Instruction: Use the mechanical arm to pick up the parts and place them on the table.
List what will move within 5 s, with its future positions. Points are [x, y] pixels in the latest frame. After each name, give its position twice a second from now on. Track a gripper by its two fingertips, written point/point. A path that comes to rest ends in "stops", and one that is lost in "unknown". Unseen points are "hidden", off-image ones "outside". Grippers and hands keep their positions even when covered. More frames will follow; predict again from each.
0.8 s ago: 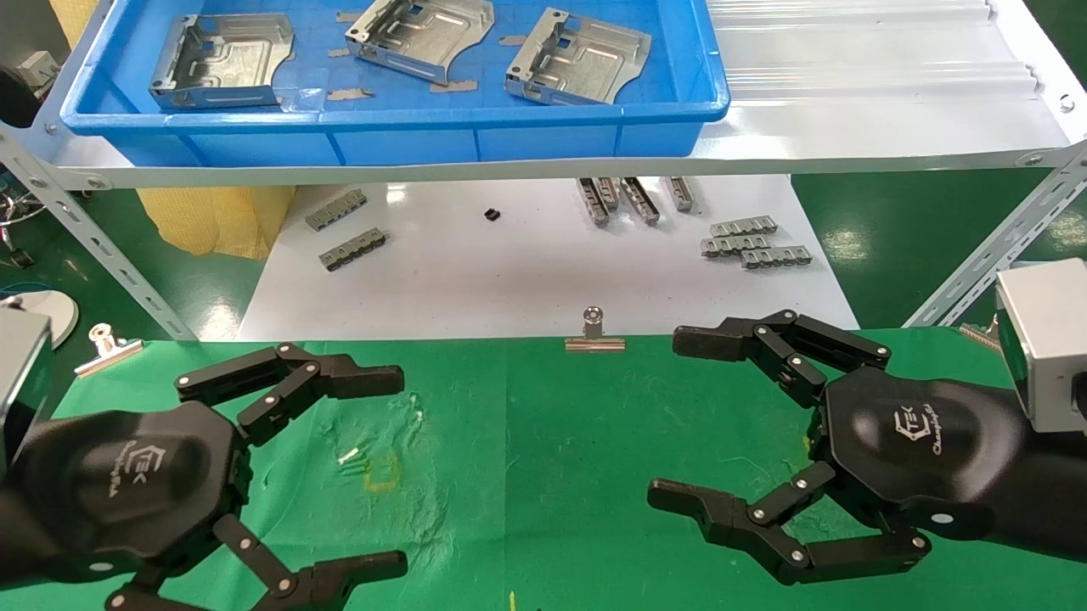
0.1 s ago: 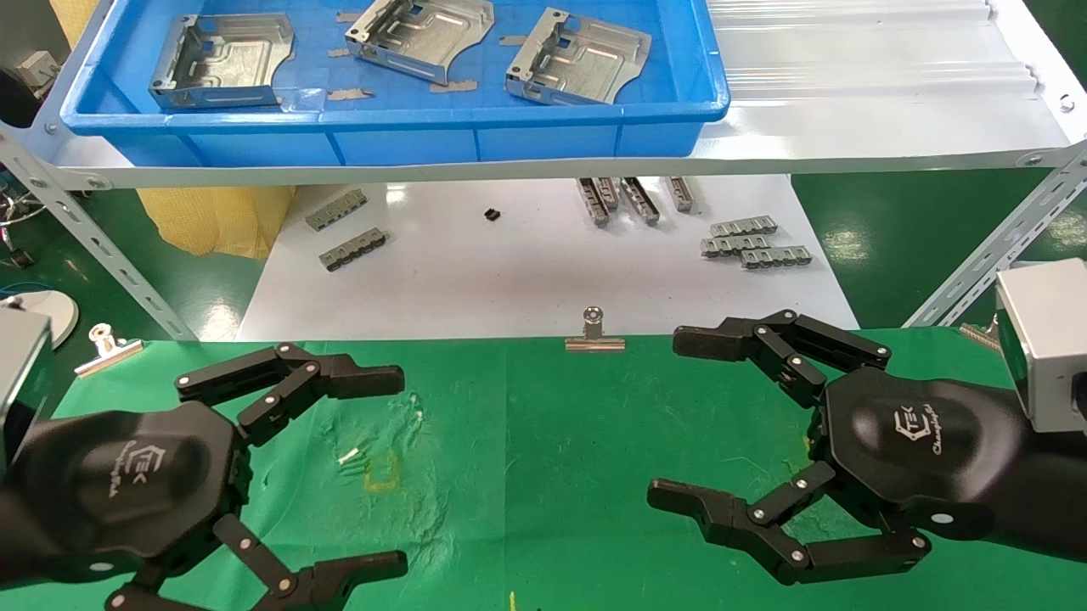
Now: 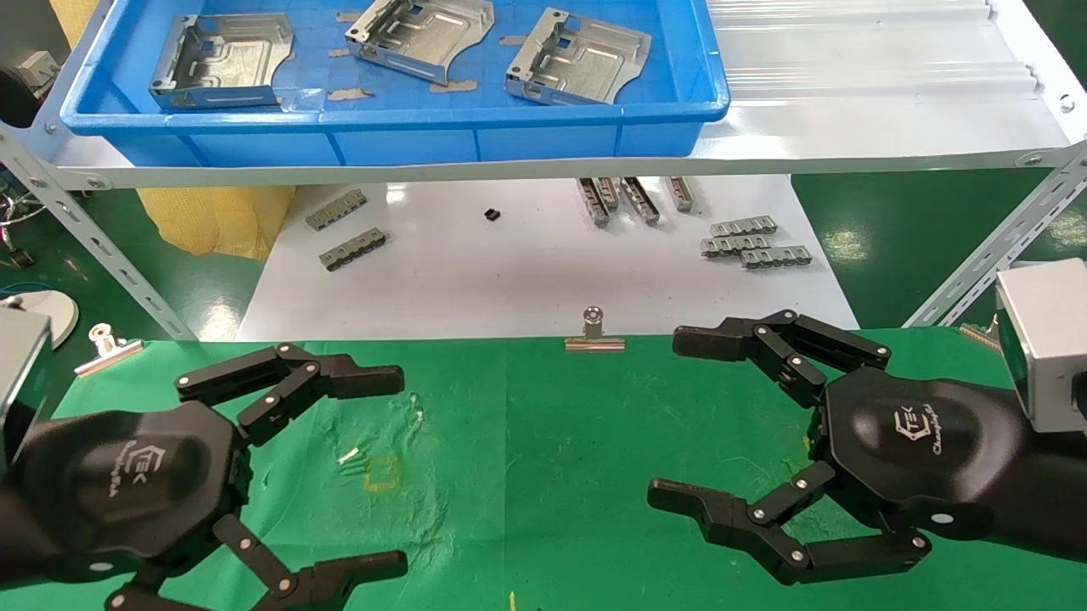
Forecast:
robot's left gripper: [401, 540]/[398, 388] [401, 540]/[398, 388] [401, 540]/[398, 388] [401, 540]/[398, 388] [409, 461]/[398, 323] [444, 75]/[395, 10] outside outside [394, 1]/outside outside outside
robot's right gripper: [660, 488]/[673, 335] [656, 480]/[668, 339] [642, 450]/[651, 357] [635, 416]/[639, 384] [635, 403]/[636, 395] [635, 403]/[636, 395] [635, 403]/[636, 395] [635, 418]/[639, 382] [642, 453]/[653, 355] [656, 481]/[669, 339] [660, 488]/[673, 335]

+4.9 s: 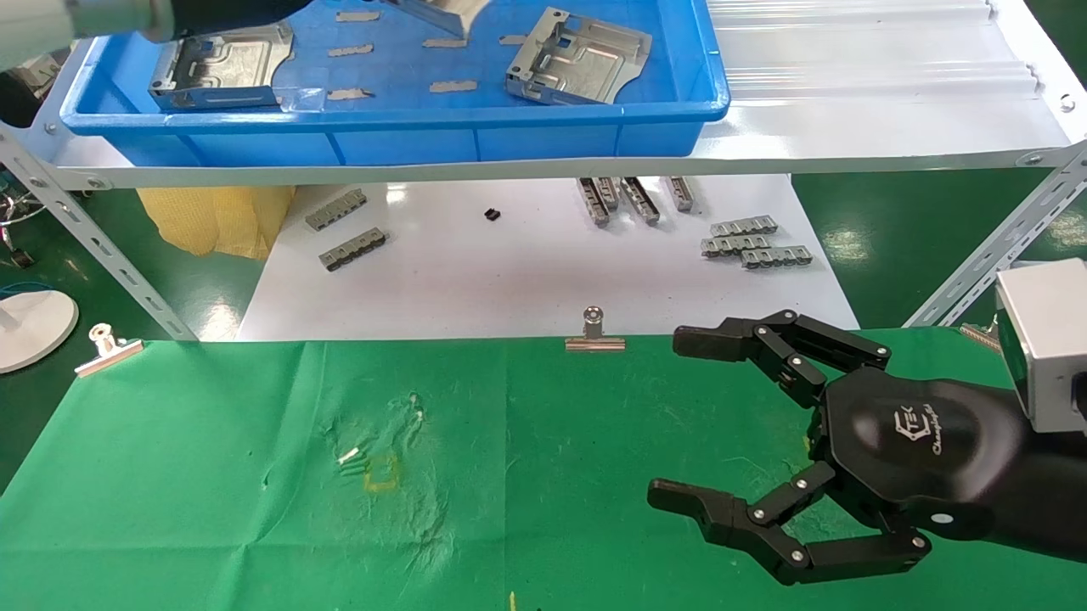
silver metal bracket: [431, 2] [435, 84] [424, 209] [368, 453] [381, 470] [386, 455] stops
robot's left gripper: outside outside [402, 138]/[399, 123] [380, 403]/[381, 389] [392, 418]/[393, 406] [402, 412]/[402, 394] [404, 429]/[399, 383] [409, 435]/[400, 363] [420, 428]/[404, 344] [418, 432]/[402, 336] [409, 476]/[397, 354]

